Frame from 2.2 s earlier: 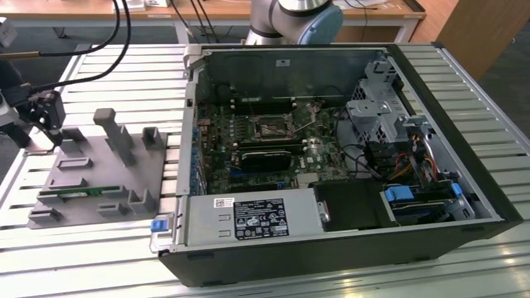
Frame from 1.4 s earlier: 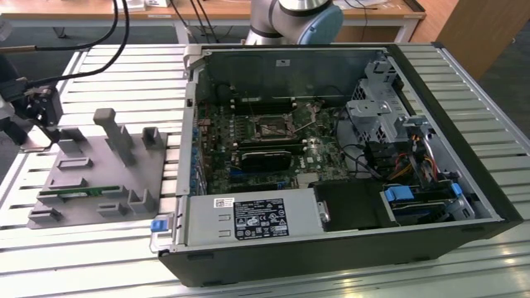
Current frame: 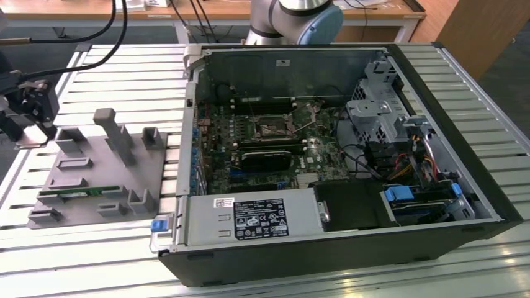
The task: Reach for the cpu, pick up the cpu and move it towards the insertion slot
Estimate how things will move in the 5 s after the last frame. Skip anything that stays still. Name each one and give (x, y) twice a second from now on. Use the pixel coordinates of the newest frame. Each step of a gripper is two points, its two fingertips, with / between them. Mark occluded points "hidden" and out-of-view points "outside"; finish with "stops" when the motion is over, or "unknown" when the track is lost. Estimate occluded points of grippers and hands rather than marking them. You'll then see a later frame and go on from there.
silver square CPU: (31, 137) (30, 135) (29, 133) (27, 132) (25, 130) (23, 129) (22, 127) (19, 125) (18, 123) (16, 121) (15, 120)
gripper: (54, 133)/(24, 135) (53, 132)/(23, 133) (52, 130)/(22, 132) (50, 128)/(20, 130) (49, 126)/(18, 128) (47, 124)/(16, 126) (46, 122)/(15, 124) (44, 121)/(13, 122) (43, 119)/(11, 121) (41, 117)/(9, 119) (40, 115)/(8, 117)

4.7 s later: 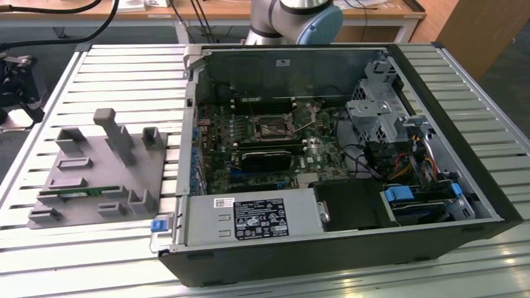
silver square CPU: (16, 121) (14, 119) (13, 118) (11, 116) (10, 115) (9, 113) (7, 111) (5, 110) (4, 108) stops
gripper: (41, 117)/(9, 118) (39, 115)/(7, 116) (38, 113)/(6, 115) (37, 112)/(4, 113) (36, 110)/(3, 112) (35, 109)/(2, 111) (34, 108)/(1, 109) (33, 106)/outside (32, 105)/outside (30, 103)/outside (29, 101)/outside

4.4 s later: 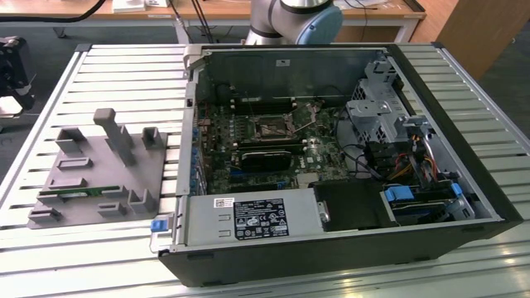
silver square CPU: (3, 107) (3, 105) (2, 103) (1, 102) (0, 100) (0, 98) (0, 96) hidden hidden hidden hidden
gripper: (31, 103)/outside (29, 102)/outside (28, 100)/outside (26, 98)/outside (25, 97)/outside (24, 95)/outside (22, 93)/outside (16, 87)/outside (13, 83)/outside (10, 80)/outside (7, 77)/outside

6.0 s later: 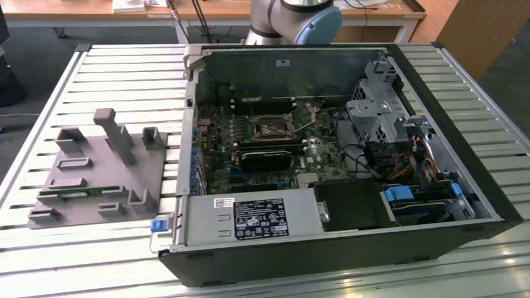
silver square CPU: hidden hidden hidden (1, 75) (7, 73) (21, 72) (38, 72) (56, 71) (72, 71) (87, 70) (102, 70)
gripper: (4, 72)/outside (5, 71)/outside (7, 69)/outside (15, 69)/outside (29, 68)/outside (46, 68)/(8, 69) (63, 68)/(26, 69) (80, 67)/(43, 68) (97, 67)/(61, 68) (112, 67)/(77, 67) (127, 66)/(93, 67)

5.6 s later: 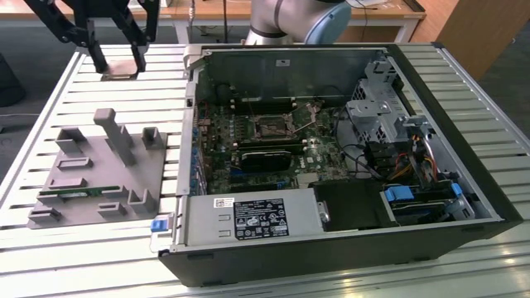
silver square CPU: (120, 70) (131, 69) (142, 68) (153, 67) (164, 66) (174, 65) (183, 64) (192, 63) (201, 62) (211, 61) (222, 59)
gripper: (142, 66)/(108, 66) (152, 65)/(119, 66) (163, 64)/(130, 65) (173, 64)/(140, 64) (183, 63)/(151, 63) (193, 62)/(161, 63) (203, 62)/(171, 62) (210, 60)/(179, 61) (220, 60)/(188, 60) (229, 58)/(199, 59) (240, 58)/(209, 58)

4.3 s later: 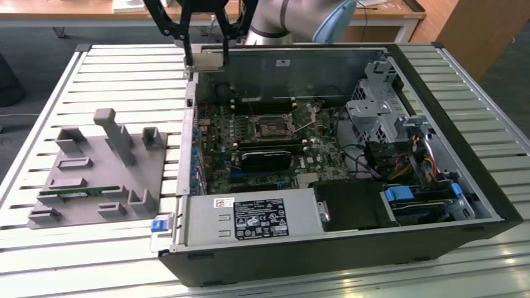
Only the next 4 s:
silver square CPU: (207, 61) (218, 60) (229, 58) (237, 57) (240, 54) (243, 50) (245, 46) (254, 44) (262, 43)
gripper: (225, 59)/(194, 59) (235, 58)/(205, 58) (246, 57)/(216, 57) (254, 55)/(224, 55) (257, 52)/(228, 52) (257, 48)/(229, 48) (258, 44)/(230, 44) (267, 41)/(240, 41) (277, 40)/(251, 41)

